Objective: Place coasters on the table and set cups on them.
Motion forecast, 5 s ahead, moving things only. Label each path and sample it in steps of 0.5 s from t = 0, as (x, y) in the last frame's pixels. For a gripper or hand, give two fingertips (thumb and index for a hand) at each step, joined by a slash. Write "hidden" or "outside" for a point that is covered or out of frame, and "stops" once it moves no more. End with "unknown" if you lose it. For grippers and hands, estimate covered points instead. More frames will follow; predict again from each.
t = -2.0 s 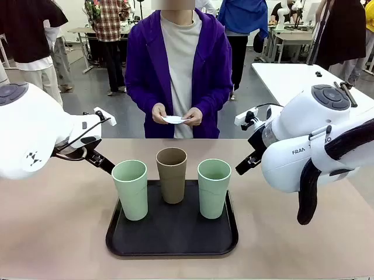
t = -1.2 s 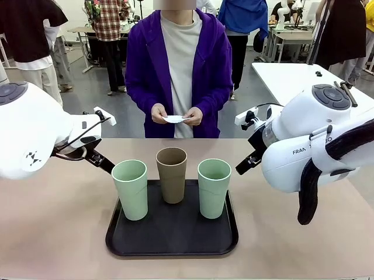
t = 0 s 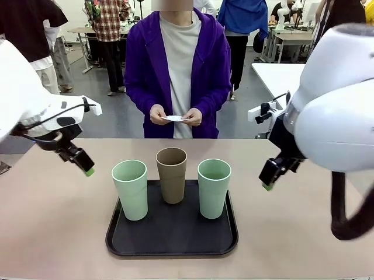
white paper coaster: (175, 118) (176, 118) (176, 118) (176, 118) (176, 118) (175, 118) (188, 117) (255, 145) (283, 158) stops
stack of white paper coasters: (174, 118) (175, 118) (175, 118) (175, 118) (175, 119) (174, 119) (174, 118) (176, 118) (175, 118) (172, 119) (165, 120)
hand on the left: (165, 117)/(169, 121) (167, 117)/(170, 121) (167, 117)/(170, 121) (167, 117)/(170, 122) (167, 117)/(169, 122) (166, 117)/(169, 122) (165, 117)/(170, 121) (167, 117)/(172, 122) (166, 117)/(170, 122) (163, 117)/(168, 122) (157, 119)/(161, 123)
hand on the right: (182, 118)/(182, 122) (183, 117)/(183, 121) (183, 117)/(183, 122) (184, 117)/(183, 122) (184, 117)/(183, 121) (185, 117)/(183, 123) (192, 117)/(192, 120) (258, 139)/(264, 140) (268, 146)/(273, 145) (206, 126)/(206, 133) (171, 119)/(172, 124)
robot's left gripper: (90, 171)/(70, 158) (81, 178)/(60, 164) (81, 147)/(67, 151) (24, 132)/(34, 155) (31, 136)/(37, 161) (27, 135)/(31, 161) stops
robot's right gripper: (290, 170)/(266, 187) (299, 175)/(273, 193) (310, 157)/(288, 149) (349, 146)/(354, 119) (359, 174)/(368, 147) (359, 179)/(367, 153) stops

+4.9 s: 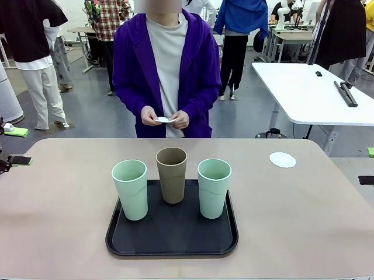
hand on the right: (171, 118)/(172, 124) (170, 120)/(172, 124) (172, 119)/(174, 124) (175, 119)/(176, 125) (176, 119)/(178, 125) stops
robot's right gripper: (360, 180)/(368, 154) (352, 179)/(356, 156) (306, 146)/(301, 144) (265, 155)/(265, 172) (263, 162)/(264, 182) (264, 158)/(266, 178) (263, 151)/(268, 171) (248, 168)/(256, 187) (245, 173)/(253, 191) (242, 172)/(251, 190) (233, 175)/(241, 193)

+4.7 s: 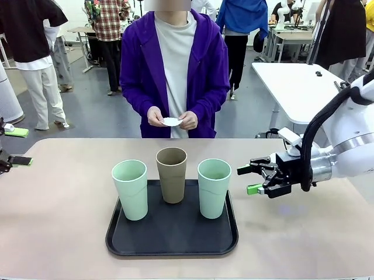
light green cup: (213, 188) (213, 188) (213, 188) (213, 188) (212, 188) (212, 188) (211, 188) (211, 185) (223, 152) (233, 110) (241, 97)
robot's right gripper: (238, 173)/(247, 191) (229, 177)/(238, 194) (225, 177)/(235, 195) (218, 177)/(227, 194) (213, 181)/(224, 198) (208, 188)/(219, 205) (201, 195)/(208, 206) (201, 191)/(210, 205) (215, 161)/(222, 177) (224, 111)/(229, 124) (224, 112)/(229, 125)

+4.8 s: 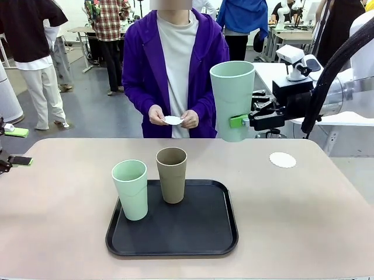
light green cup: (233, 100) (254, 92) (276, 83) (297, 75) (305, 75) (309, 75) (308, 82) (305, 100) (300, 118) (295, 130) (294, 133)
robot's right gripper: (224, 111)/(228, 124) (232, 108)/(235, 120) (284, 86)/(282, 91) (289, 82)/(286, 86) (299, 82)/(295, 86) (300, 82)/(297, 86) (300, 83)/(297, 86) (295, 105)/(296, 113) (291, 122)/(293, 131) (286, 134)/(289, 142) (285, 137)/(289, 145)

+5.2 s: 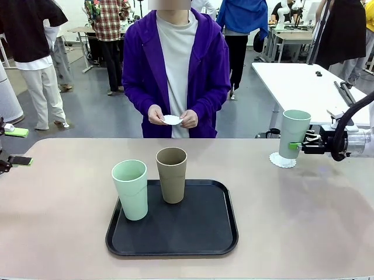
light green cup: (294, 134) (291, 136) (288, 138) stops
robot's right gripper: (285, 137)/(289, 145) (284, 139)/(287, 147) (280, 141)/(284, 149) (281, 142)/(285, 150) (280, 143)/(283, 151) (281, 143)/(285, 152) (281, 144)/(285, 153) (285, 149)/(288, 159) (297, 148)/(298, 159) (315, 145)/(309, 154) (330, 143)/(313, 150)

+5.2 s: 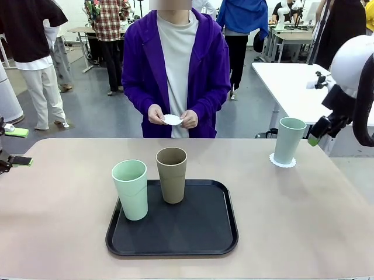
robot's right gripper: (330, 135)/(311, 143) (321, 120)/(300, 129) (323, 121)/(302, 129) (322, 121)/(301, 129) (328, 127)/(306, 134) (357, 167)/(329, 167) (354, 162)/(332, 155) (360, 156)/(365, 131) (341, 175)/(351, 152) (323, 177)/(330, 154) (324, 174)/(330, 152)

